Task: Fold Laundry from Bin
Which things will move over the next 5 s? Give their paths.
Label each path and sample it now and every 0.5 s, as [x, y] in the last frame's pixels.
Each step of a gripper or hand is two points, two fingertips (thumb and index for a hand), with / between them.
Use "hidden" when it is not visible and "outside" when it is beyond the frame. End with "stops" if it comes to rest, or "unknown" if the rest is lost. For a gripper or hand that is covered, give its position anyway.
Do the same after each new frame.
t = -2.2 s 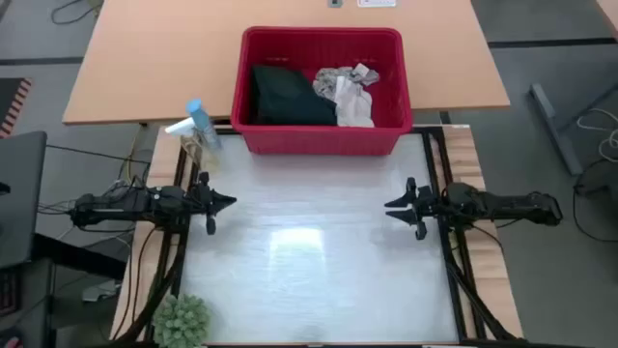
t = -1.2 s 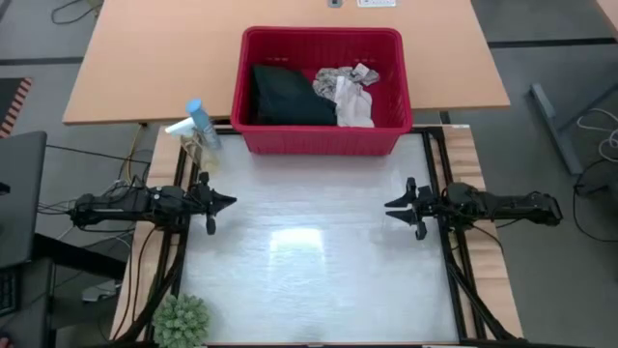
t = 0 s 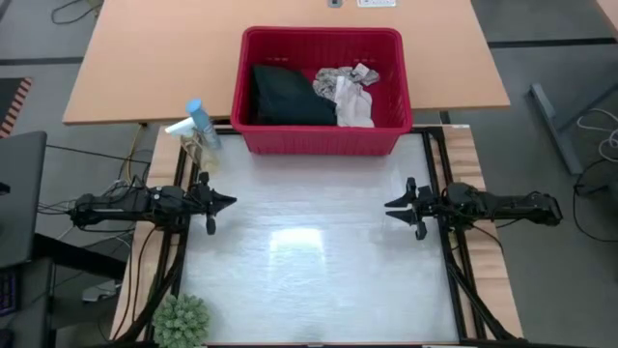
robot's left gripper: [237, 201]/[237, 201] [236, 197]/[236, 197] [238, 198]/[238, 198] [236, 187]/[236, 187] [230, 175]/[230, 175] [230, 175]/[230, 175] [227, 169]/[227, 170] [209, 141]/[206, 148] [248, 93]/[258, 102] [261, 76]/[270, 80] [262, 100]/[271, 101]
robot's right gripper: [385, 214]/[383, 206] [385, 214]/[383, 206] [385, 214]/[383, 206] [385, 214]/[383, 206] [384, 208]/[383, 201] [385, 211]/[384, 204] [393, 191]/[390, 187] [439, 152]/[436, 143] [447, 140]/[449, 126] [438, 145]/[439, 132] [436, 146]/[437, 133]

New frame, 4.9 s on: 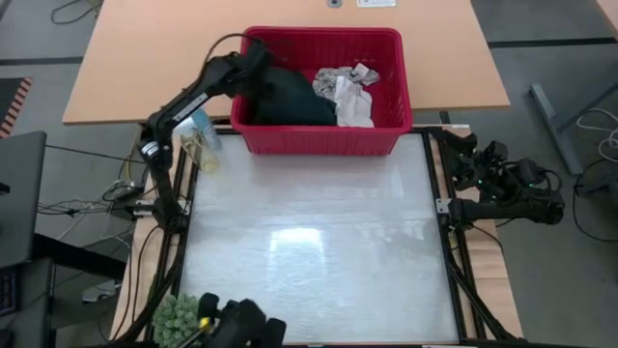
dark blue jeans: [290, 100] [290, 100] [290, 100] [294, 100] [296, 118] [287, 164] [282, 203] [299, 214] [324, 223] [306, 241] [298, 253]
operator's hand: outside [257, 336]/[242, 335] [260, 329]/[244, 328] [265, 326]/[249, 324] [269, 328]/[253, 327] outside outside outside outside outside outside
robot's left gripper: [262, 93]/[271, 95] [259, 101]/[267, 102] [262, 97]/[270, 97] [274, 99]/[275, 99] [289, 63]/[289, 63] [250, 19]/[250, 19] [273, 135]/[273, 135] [332, 173]/[332, 174] [322, 193]/[311, 206] [309, 203]/[307, 217] [316, 211]/[318, 223]
robot's right gripper: [437, 145]/[438, 132] [433, 147]/[435, 133] [432, 147]/[435, 134] [431, 144]/[435, 132] [426, 145]/[432, 134] [425, 146]/[431, 134] [423, 147]/[429, 136] [415, 155]/[420, 146] [412, 162]/[416, 151] [402, 170]/[406, 158] [368, 200]/[372, 185]

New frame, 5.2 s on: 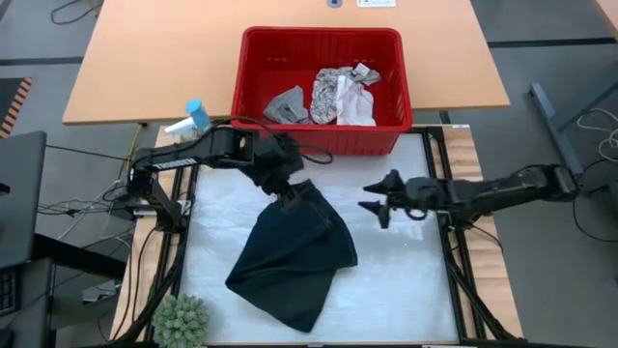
dark blue jeans: [295, 257] [295, 257] [295, 257] [295, 257] [295, 257] [295, 257] [297, 258] [338, 258] [367, 259] [372, 261] [372, 261]
robot's left gripper: [293, 192]/[302, 205] [287, 205]/[298, 218] [284, 218]/[293, 233] [280, 228]/[286, 246] [258, 206]/[263, 221] [251, 193]/[256, 208] [249, 187]/[256, 203] [259, 191]/[267, 208] [313, 193]/[318, 205] [306, 212]/[306, 229] [318, 228]/[313, 246]
robot's right gripper: [356, 204]/[361, 190] [328, 221]/[331, 207] [304, 241]/[306, 232] [326, 218]/[327, 216] [319, 217]/[323, 211] [308, 224]/[313, 219] [317, 233]/[317, 232] [403, 253]/[403, 253] [421, 290]/[423, 288] [400, 305]/[412, 293] [398, 305]/[410, 293]

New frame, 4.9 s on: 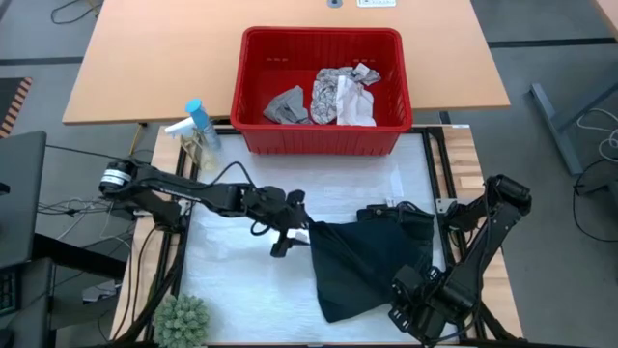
dark blue jeans: [372, 261] [372, 261] [372, 261] [372, 261] [371, 262] [349, 243] [298, 191] [352, 250] [377, 266] stops
robot's left gripper: [316, 226]/[311, 245] [325, 234]/[322, 247] [323, 205]/[323, 205] [286, 212]/[283, 222] [265, 219]/[261, 240] [261, 219]/[259, 239] [242, 213]/[240, 233] [263, 205]/[266, 225] [320, 205]/[322, 223] [327, 190]/[330, 203] [332, 214]/[334, 225]
robot's right gripper: [398, 305]/[410, 293] [396, 304]/[408, 292] [391, 254]/[408, 250] [328, 247]/[334, 230] [320, 254]/[325, 240] [286, 216]/[286, 215] [304, 212]/[304, 210] [382, 326]/[381, 318] [401, 334]/[409, 316] [399, 337]/[408, 318] [396, 333]/[404, 315]

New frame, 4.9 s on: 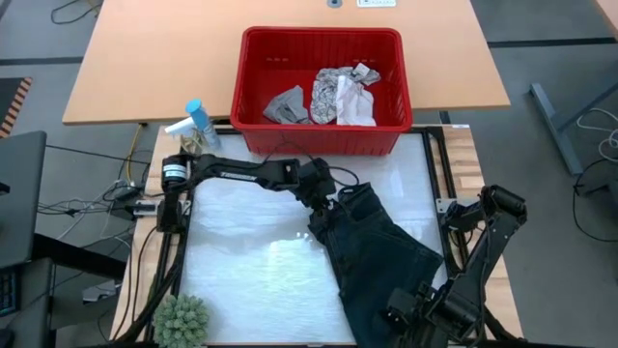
dark blue jeans: [377, 266] [368, 258] [338, 225] [295, 174] [279, 153] [277, 143] [282, 129] [312, 101] [306, 133] [278, 212] [274, 231]
robot's left gripper: [331, 207]/[333, 218] [334, 225]/[335, 226] [301, 180]/[301, 181] [256, 128]/[256, 129] [248, 103]/[249, 104] [253, 104]/[254, 106] [204, 90]/[202, 92] [211, 34]/[209, 36] [185, 83]/[180, 85] [221, 194]/[220, 195] [232, 236]/[232, 237]
robot's right gripper: [396, 333]/[404, 315] [392, 329]/[400, 311] [381, 264]/[394, 249] [334, 219]/[346, 202] [297, 225]/[306, 205] [300, 194]/[310, 184] [345, 155]/[346, 154] [412, 77]/[414, 76] [384, 81]/[386, 80] [274, 221]/[275, 219] [260, 271]/[263, 264]

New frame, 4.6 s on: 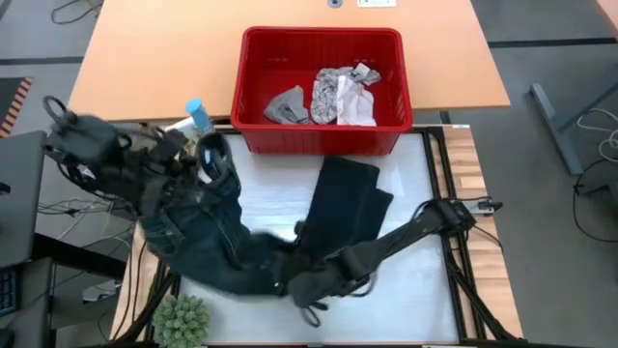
dark blue jeans: [272, 228] [275, 231] [277, 235] [277, 231] [275, 225] [276, 222] [283, 220] [295, 217] [307, 214] [305, 214] [300, 214]
robot's left gripper: [223, 198]/[223, 199] [234, 242]/[234, 244] [233, 224]/[233, 226] [231, 207]/[231, 208] [234, 199]/[233, 200] [236, 190]/[236, 191] [237, 186]/[236, 188] [218, 230]/[216, 232] [252, 198]/[253, 200] [273, 90]/[274, 91] [231, 176]/[231, 178]
robot's right gripper: [265, 244]/[266, 242] [266, 269]/[269, 258] [287, 287]/[286, 269] [274, 285]/[275, 267] [270, 269]/[273, 251] [264, 243]/[267, 236] [287, 240]/[287, 239] [323, 226]/[324, 226] [330, 189]/[330, 189] [353, 119]/[353, 118] [339, 178]/[340, 178]

